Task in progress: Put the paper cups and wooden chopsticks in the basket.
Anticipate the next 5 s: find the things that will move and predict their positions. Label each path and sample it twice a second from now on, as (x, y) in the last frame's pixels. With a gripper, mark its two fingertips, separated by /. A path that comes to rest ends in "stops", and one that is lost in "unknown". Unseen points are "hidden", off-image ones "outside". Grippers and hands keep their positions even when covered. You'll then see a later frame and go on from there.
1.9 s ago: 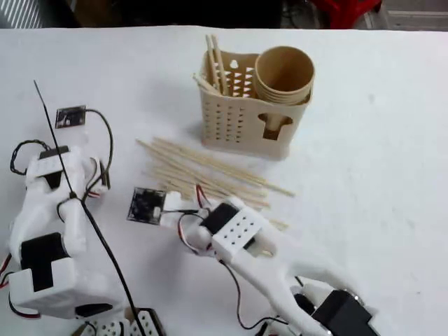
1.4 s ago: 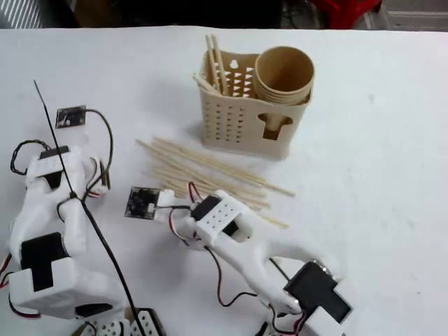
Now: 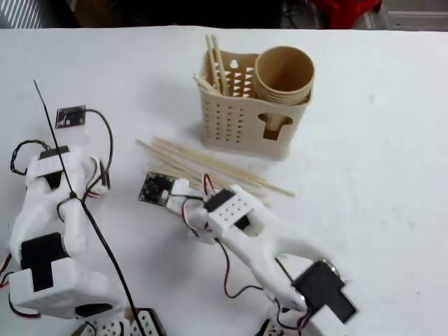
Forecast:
wooden chopstick: (217, 213) (218, 211) (224, 194) (223, 101) (221, 59) (224, 71) (226, 83) (226, 83) (226, 83) (226, 83) hidden
wooden chopstick: hidden (227, 228) (227, 228) (227, 228) (227, 228) (227, 228) (227, 228) hidden hidden (210, 199) (206, 121)
right gripper: (208, 216)/(213, 206) (209, 212)/(213, 205) (211, 191)/(215, 186) (202, 71)/(209, 67) (199, 52)/(208, 46) (203, 127)/(211, 116) (206, 202)/(214, 186) (204, 222)/(209, 209) (205, 228)/(209, 219) (200, 193)/(203, 187) (185, 102)/(190, 96)

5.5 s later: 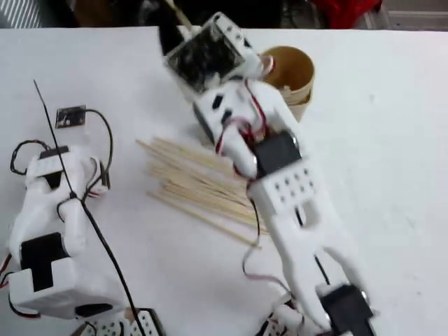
wooden chopstick: (202, 43) (222, 59) (242, 75) (250, 81) stops
wooden chopstick: (204, 220) (204, 220) (204, 220) hidden hidden hidden hidden hidden (198, 70) (208, 54) (218, 57)
right gripper: (169, 10)/(177, 6) (192, 38)/(206, 30) (215, 65)/(235, 55) (220, 108)/(238, 98) (213, 163)/(223, 155) (205, 218)/(209, 211) (202, 167)/(207, 161) (199, 116)/(205, 111) (197, 73)/(204, 69) (198, 42)/(205, 38) (207, 49)/(217, 44)

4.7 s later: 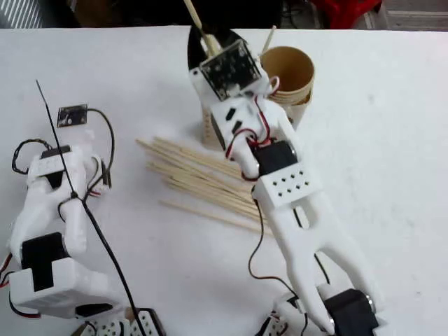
wooden chopstick: (212, 48) (221, 62) (230, 76) (234, 81) (234, 81) (234, 81) (234, 81) hidden hidden (234, 81) (234, 81)
wooden chopstick: (218, 218) (218, 218) (218, 218) (218, 218) hidden hidden hidden hidden (227, 70) (223, 82) (222, 85)
right gripper: (198, 29)/(206, 26) (213, 61)/(225, 56) (228, 94)/(244, 87) (216, 169)/(226, 157) (198, 216)/(203, 202) (197, 212)/(200, 201) (200, 200)/(202, 193) (204, 120)/(214, 114) (208, 41)/(225, 36) (206, 80)/(223, 70) (197, 190)/(204, 175)

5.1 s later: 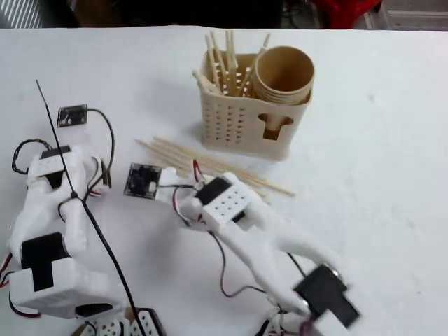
wooden chopstick: hidden hidden hidden (222, 198) (216, 186) (214, 166) (185, 69) (213, 40) hidden hidden hidden
wooden chopstick: hidden hidden hidden (224, 204) (219, 197) (214, 186) (197, 220) (193, 229) (193, 229) (193, 229) hidden
wooden chopstick: (209, 189) hidden hidden (204, 190) (198, 192) stops
left gripper: (83, 171)/(92, 171) (83, 171)/(92, 171) (83, 171)/(92, 171) (83, 171)/(92, 171) (83, 171)/(92, 171) (83, 171)/(92, 171) (83, 171)/(92, 171) (83, 171)/(92, 171) (83, 171)/(92, 171) (80, 172)/(90, 172) (69, 174)/(79, 173)
right gripper: (195, 212)/(200, 196) (199, 207)/(204, 192) (203, 201)/(209, 187) (205, 195)/(210, 184) (203, 183)/(206, 176) (198, 160)/(202, 154) (176, 62)/(183, 57) (195, 10)/(204, 7) (198, 19)/(219, 15) (197, 98)/(214, 86) (189, 152)/(203, 139)

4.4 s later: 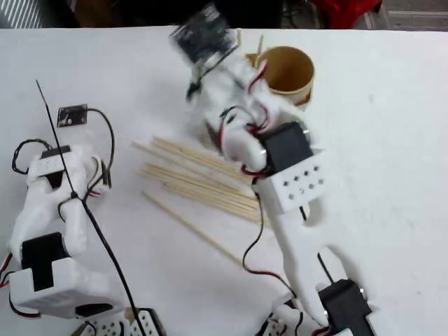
wooden chopstick: (193, 229) hidden hidden hidden hidden hidden hidden hidden hidden (242, 53) (226, 55)
left gripper: (83, 171)/(92, 171) (71, 174)/(81, 173) (60, 176)/(70, 174) (53, 178)/(63, 175) stops
right gripper: (198, 87)/(216, 75) (191, 141)/(205, 128) (184, 195)/(194, 181) (180, 228)/(187, 214) (180, 223)/(187, 210) (183, 224)/(192, 211) (187, 225)/(195, 217) (200, 172)/(205, 167) (217, 84)/(225, 80) (228, 12)/(236, 10) (212, 7)/(223, 4)

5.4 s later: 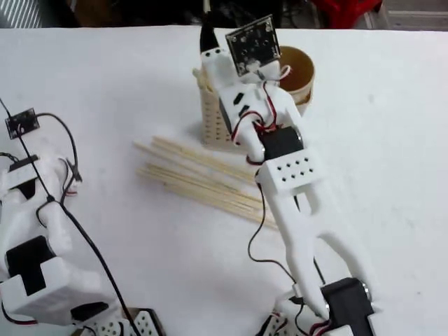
wooden chopstick: (216, 55) (222, 83) (222, 84) (222, 84) (222, 84) (222, 84) hidden hidden hidden (222, 84) (222, 84)
wooden chopstick: (198, 192) (198, 192) hidden hidden hidden (203, 158) (221, 67) hidden hidden (216, 91) (216, 91)
wooden chopstick: (223, 207) (223, 207) hidden hidden hidden (220, 219) (220, 219) (220, 219) (220, 219) (220, 219) hidden
right gripper: (207, 14)/(228, 8) (206, 106)/(223, 96) (197, 201)/(203, 185) (197, 197)/(202, 183) (196, 175)/(200, 166) (194, 154)/(198, 148) (200, 40)/(207, 35) (213, 48)/(226, 37) (205, 100)/(221, 84) (191, 175)/(199, 158) (197, 222)/(200, 206)

